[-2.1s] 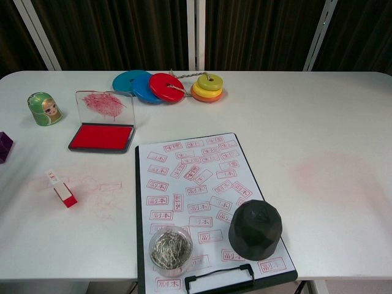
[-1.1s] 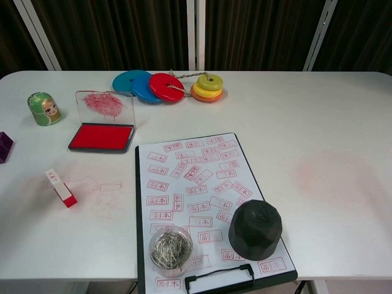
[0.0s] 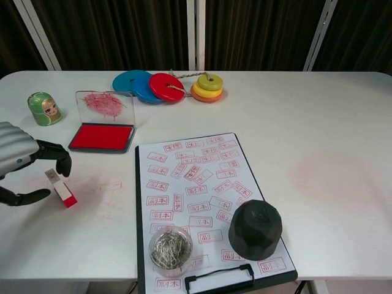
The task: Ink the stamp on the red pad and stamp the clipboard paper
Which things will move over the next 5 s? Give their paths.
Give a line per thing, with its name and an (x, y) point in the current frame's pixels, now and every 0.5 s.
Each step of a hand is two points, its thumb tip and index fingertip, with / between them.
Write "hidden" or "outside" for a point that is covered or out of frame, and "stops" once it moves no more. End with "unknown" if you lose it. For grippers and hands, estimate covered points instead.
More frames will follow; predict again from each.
white and red stamp: (62, 189) (62, 189) (61, 189) (60, 181) (72, 146) (93, 116) (94, 124) (96, 126) (104, 127) (130, 138) (157, 160)
robot hand: (50, 192)/(66, 176) (54, 193)/(69, 179) (57, 192)/(67, 181) (60, 185)/(65, 175) (73, 146)/(75, 138) (96, 116)/(96, 108) (98, 124)/(99, 116) (100, 126)/(100, 119) (108, 127)/(109, 119) (133, 137)/(135, 128) (161, 160)/(162, 151)

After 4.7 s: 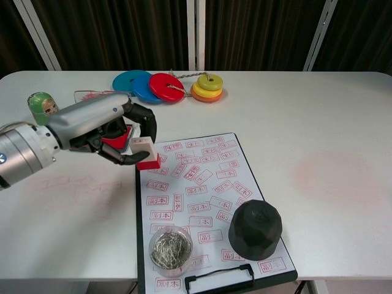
white and red stamp: (145, 153) (164, 164) (175, 171) (178, 174) (177, 176) (177, 177) (177, 159) (116, 132) (84, 154) (63, 170) (62, 173)
robot hand: (149, 153)/(151, 143) (169, 165)/(170, 156) (180, 172)/(182, 162) (183, 175)/(185, 165) (182, 178)/(185, 168) (183, 180)/(185, 169) (183, 161)/(185, 150) (121, 133)/(122, 122) (88, 155)/(90, 144) (67, 171)/(69, 160) (64, 174)/(67, 164)

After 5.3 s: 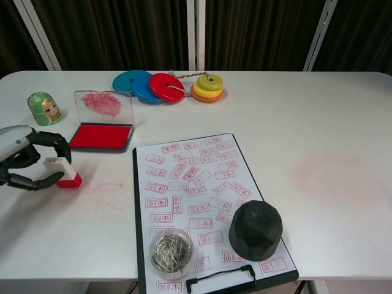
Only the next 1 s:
robot hand: (63, 174)/(69, 163) (62, 171)/(74, 158) (36, 150)/(49, 123)

